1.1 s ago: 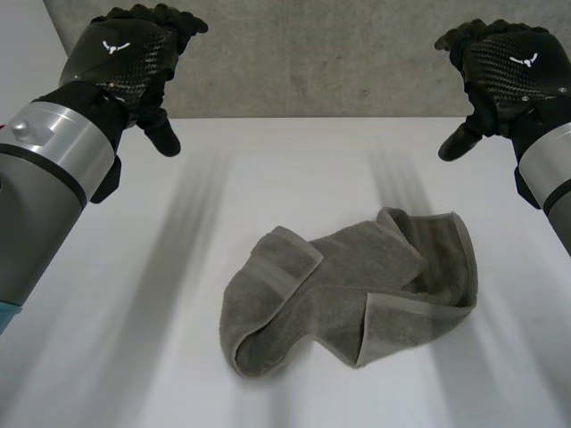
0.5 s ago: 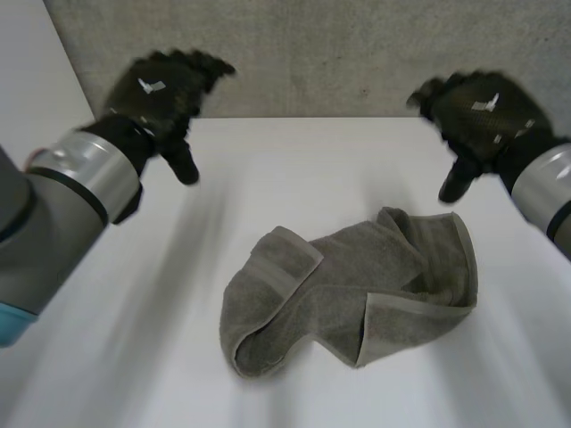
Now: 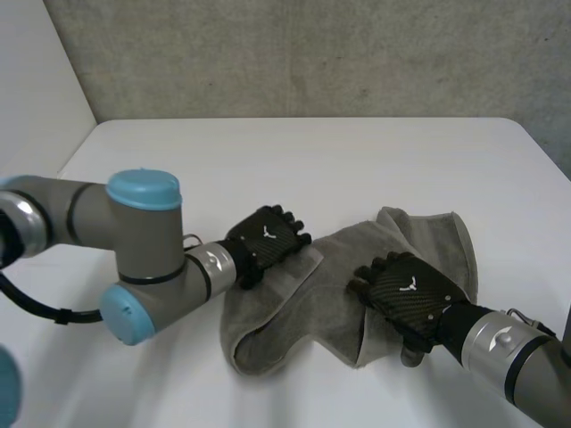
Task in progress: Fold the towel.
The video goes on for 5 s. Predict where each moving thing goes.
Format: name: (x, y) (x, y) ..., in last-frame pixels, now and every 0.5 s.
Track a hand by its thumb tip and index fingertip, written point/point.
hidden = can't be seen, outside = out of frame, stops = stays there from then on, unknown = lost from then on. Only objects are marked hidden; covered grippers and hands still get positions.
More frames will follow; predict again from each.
gray towel: (350, 287) (346, 170) (292, 155) (265, 199) (278, 206) (291, 212) (310, 212) (304, 166) (276, 64) (287, 125) (297, 185)
left hand: (247, 284)/(308, 239) (207, 134)/(227, 108) (157, 119)/(163, 90) (150, 180)/(157, 149) (150, 192)/(163, 160) (150, 204)/(169, 171) (120, 160)/(135, 139) (109, 173)/(122, 152) outside outside (133, 243)/(147, 220)
right hand: (410, 361)/(352, 286) (454, 144)/(439, 120) (446, 113)/(434, 95) (426, 173)/(412, 155) (445, 172)/(433, 154) (465, 171)/(453, 153) (508, 132)/(491, 109) (501, 167)/(476, 144) outside outside (492, 235)/(476, 211)

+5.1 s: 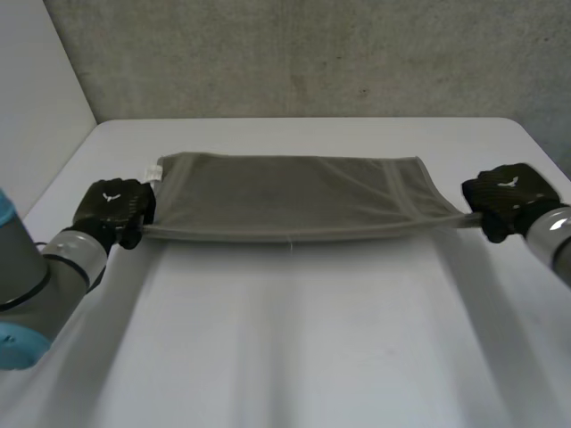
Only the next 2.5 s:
gray towel: (299, 197) (308, 219) (309, 232) (302, 230) (309, 230) (316, 230)
left hand: (133, 243)/(147, 220) (132, 229)/(146, 207) (163, 202)/(171, 183) (159, 210)/(190, 147) (158, 228)/(187, 165) (158, 247)/(184, 182)
right hand: (492, 235)/(476, 211) (510, 228)/(491, 204) (478, 200)/(461, 177) (469, 206)/(446, 136) (493, 223)/(475, 174) (517, 240)/(504, 211)

